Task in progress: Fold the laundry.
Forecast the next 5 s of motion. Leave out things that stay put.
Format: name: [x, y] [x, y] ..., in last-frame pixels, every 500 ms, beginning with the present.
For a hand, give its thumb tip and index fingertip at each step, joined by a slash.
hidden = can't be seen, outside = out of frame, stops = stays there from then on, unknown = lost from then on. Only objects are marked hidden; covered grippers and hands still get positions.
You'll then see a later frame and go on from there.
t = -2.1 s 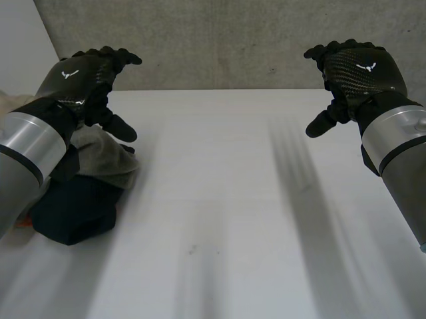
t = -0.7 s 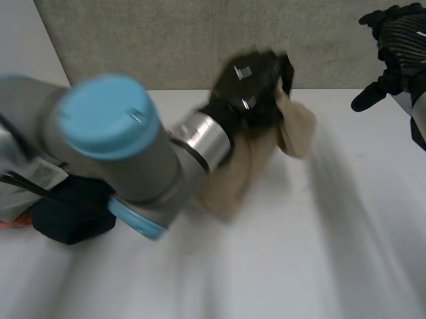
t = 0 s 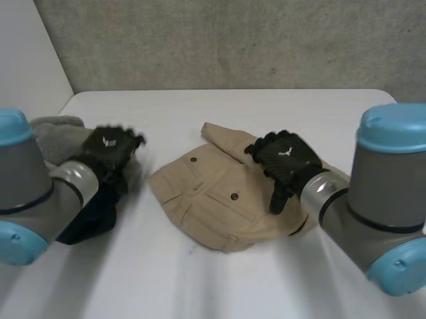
tan shorts: [243, 189] [243, 189] [243, 189] [246, 185] [237, 165] [167, 153] [203, 169] [239, 185] [253, 184] [250, 169] [244, 166]
gray towel: [67, 163] [46, 149] [46, 148] [52, 152] stops
dark navy garment: [77, 203] [64, 198] [57, 199] stops
left robot hand: [124, 191]/[144, 142] [96, 175]/[108, 141] [128, 199]/[145, 152] [220, 249]/[246, 192] [192, 170]/[200, 139] [111, 81]/[117, 55] [134, 153]/[146, 113] [157, 224]/[174, 171] [190, 230]/[202, 191] [186, 143]/[191, 117] [174, 98]/[178, 74]
right robot hand: [274, 211]/[246, 151] [282, 209]/[255, 149] [308, 203]/[279, 144] [352, 202]/[323, 153] [348, 171]/[328, 137] [336, 193]/[303, 127] [333, 209]/[297, 155] [329, 226]/[290, 184] [323, 204]/[296, 179] [344, 151]/[327, 128] [347, 127]/[332, 101]

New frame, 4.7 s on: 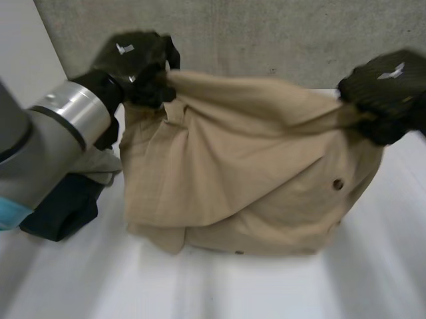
tan shorts: [248, 163] [241, 168] [234, 173] [228, 178] [248, 75] [243, 168] [244, 222] [241, 220] [240, 219] [240, 216] [240, 212]
left robot hand: [172, 95]/[176, 70] [175, 100]/[180, 77] [177, 106]/[183, 83] [179, 111]/[186, 90] outside [155, 214]/[170, 191] [147, 284]/[175, 251] [161, 210]/[178, 187] [162, 173]/[172, 157] [159, 214]/[175, 179] [175, 276]/[198, 223]
right robot hand: [360, 128]/[343, 101] [339, 127]/[324, 102] [317, 127]/[305, 102] [296, 126]/[286, 103] outside [315, 196]/[299, 176] [337, 255]/[315, 235] [331, 252]/[311, 229] [325, 247]/[306, 221] [316, 234]/[301, 209] [308, 218]/[300, 196]

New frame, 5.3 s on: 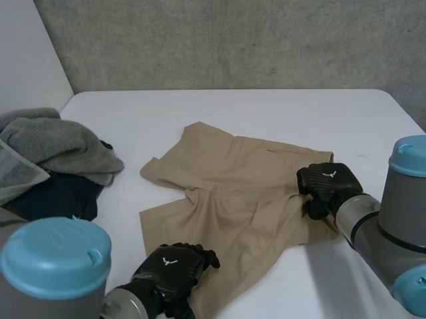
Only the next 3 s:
tan shorts: [240, 210] [241, 209] [253, 223] [262, 190] [263, 183] [264, 184] [267, 187]
left robot hand: [192, 318]/[218, 266] [183, 304]/[199, 271] [152, 287]/[178, 249] [187, 151]/[198, 108] [180, 142]/[192, 86] [167, 149]/[180, 89] [158, 151]/[171, 89]
right robot hand: [307, 211]/[302, 190] [315, 205]/[311, 187] [361, 259]/[337, 237] [335, 172]/[321, 138] [334, 180]/[323, 131] [336, 185]/[324, 139] [330, 162]/[316, 131]

